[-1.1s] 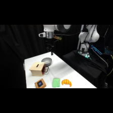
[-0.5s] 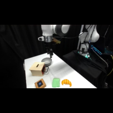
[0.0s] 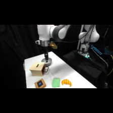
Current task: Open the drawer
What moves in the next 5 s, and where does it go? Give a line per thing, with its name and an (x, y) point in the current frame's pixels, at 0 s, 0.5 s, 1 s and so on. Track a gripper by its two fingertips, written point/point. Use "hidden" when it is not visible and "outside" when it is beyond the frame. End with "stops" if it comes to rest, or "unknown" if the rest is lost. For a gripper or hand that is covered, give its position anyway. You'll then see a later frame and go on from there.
wooden drawer with red front: (39, 69) (39, 69) (39, 69) (39, 69) (39, 69) (39, 69) (39, 69) (40, 69) (43, 69) (48, 69) (49, 69)
robot gripper: (47, 62)/(46, 58) (45, 66)/(45, 61) (44, 70)/(45, 65) (43, 72)/(46, 67) (44, 73)/(47, 68) (44, 75)/(47, 69) (45, 76)/(48, 71) (47, 76)/(49, 72) (50, 76)/(51, 73) (55, 75)/(55, 72) (57, 73)/(57, 70)

